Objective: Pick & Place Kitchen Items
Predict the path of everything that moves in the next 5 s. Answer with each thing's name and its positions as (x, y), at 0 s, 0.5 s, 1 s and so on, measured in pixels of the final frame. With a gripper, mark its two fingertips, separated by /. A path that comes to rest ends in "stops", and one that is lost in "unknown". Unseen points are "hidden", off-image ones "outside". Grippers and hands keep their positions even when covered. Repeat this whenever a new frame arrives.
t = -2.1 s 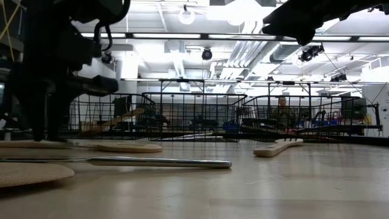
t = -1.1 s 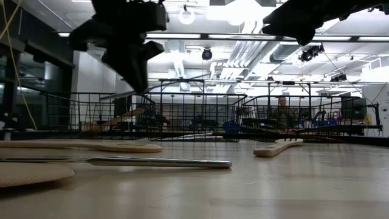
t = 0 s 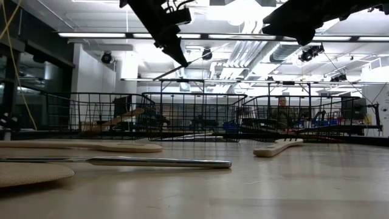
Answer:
slim metal utensil: (185, 64) (188, 89) (186, 104) (189, 113) (189, 123) (189, 126) (189, 129) (189, 132) (187, 135) stops
robot's left gripper: (185, 65)/(186, 65) (188, 91)/(188, 91) (189, 100)/(190, 100) (186, 116)/(187, 116) (185, 125)/(186, 125) (186, 126)/(187, 126) (188, 131)/(189, 130) (189, 132)/(190, 132) (188, 133)/(190, 133) (189, 125)/(189, 125) (190, 108)/(190, 108)

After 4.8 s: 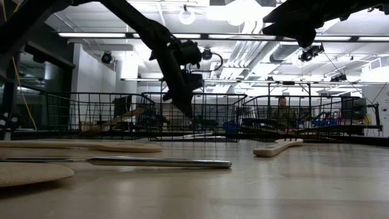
robot's left gripper: (190, 118)/(190, 118) (182, 90)/(182, 90) (162, 67)/(162, 67) (148, 61)/(148, 61) (126, 66)/(126, 66) (118, 75)/(118, 75) (118, 75)/(118, 75) (121, 81)/(121, 81) (123, 86)/(115, 70) (127, 91)/(116, 74) (122, 119)/(108, 109)
robot's right gripper: (263, 21)/(263, 31) (263, 23)/(263, 33) (264, 24)/(263, 33) (268, 25)/(265, 36) (270, 24)/(267, 35) (272, 21)/(268, 33) (280, 17)/(273, 31) (288, 29)/(279, 41) (291, 37)/(282, 49) stops

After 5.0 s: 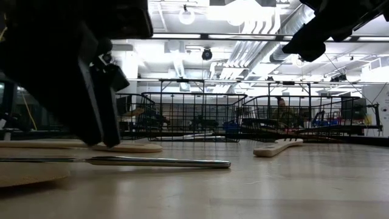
metal table knife: (113, 162) (113, 162) (115, 162) (117, 162) (113, 162) (110, 162) (119, 143) (146, 97) (171, 68) (186, 67) (195, 76)
robot's left gripper: (122, 119)/(108, 109) (127, 141)/(110, 137) (122, 173)/(100, 182) (96, 185)/(92, 187) (90, 188)/(86, 189) (97, 174)/(93, 175) (131, 118)/(129, 117) (170, 74)/(170, 73) (189, 60)/(190, 59) (196, 64)/(196, 65) (197, 76)/(198, 76)

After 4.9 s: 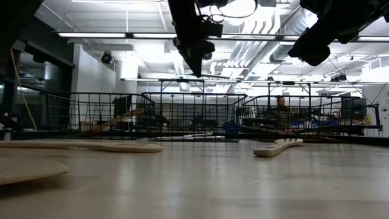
metal table knife: (194, 75) (197, 85) (200, 104) (200, 115) (199, 119) (199, 121) (199, 123) (198, 135) stops
robot's left gripper: (196, 74)/(197, 75) (201, 86)/(201, 86) (201, 108)/(202, 109) (199, 116)/(199, 116) (197, 119)/(198, 119) (198, 122)/(199, 122) (197, 123)/(198, 123) (194, 123)/(198, 124) (195, 100)/(198, 100) (203, 82)/(206, 81) (197, 52)/(200, 49)
robot's right gripper: (299, 42)/(289, 55) (291, 46)/(284, 57) (283, 45)/(278, 55) (282, 43)/(278, 55) (280, 44)/(278, 56) (278, 45)/(277, 57) (278, 45)/(277, 57) (280, 50)/(279, 61) (280, 49)/(280, 61) (289, 69)/(287, 75) (284, 81)/(279, 83)

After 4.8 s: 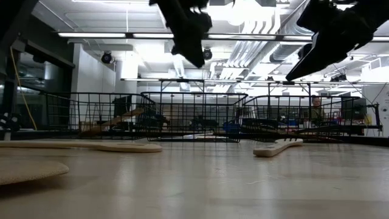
robot's left gripper: (200, 67)/(202, 64) (187, 31)/(189, 27) (170, 24)/(172, 19) outside outside outside stops
robot's right gripper: (291, 75)/(287, 79) (280, 87)/(273, 87) (291, 92)/(282, 90) (308, 96)/(293, 94) (319, 123)/(298, 120) (297, 134)/(274, 130) (288, 141)/(266, 137) (296, 151)/(272, 148) (297, 152)/(283, 151) (297, 153)/(290, 152) (294, 147)/(288, 147)

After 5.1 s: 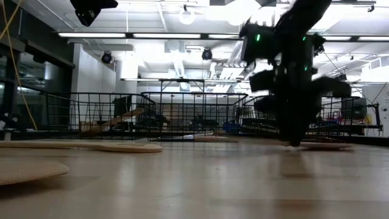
slotted wooden spatula: (274, 142) (253, 119) (224, 84) (189, 103) (175, 130) (174, 136) (173, 141) stops
robot's left gripper: (119, 1)/outside (119, 1)/outside (124, 8)/outside (134, 12)/(132, 6) (136, 10)/outside stops
robot's right gripper: (292, 143)/(288, 143) (267, 119)/(264, 119) (221, 83)/(220, 84) (206, 55)/(206, 55) (203, 49)/(203, 49) (204, 52)/(204, 52) (206, 81)/(208, 82) (203, 118)/(204, 118) (200, 109)/(200, 109) (212, 108)/(212, 108) (211, 122)/(211, 123)

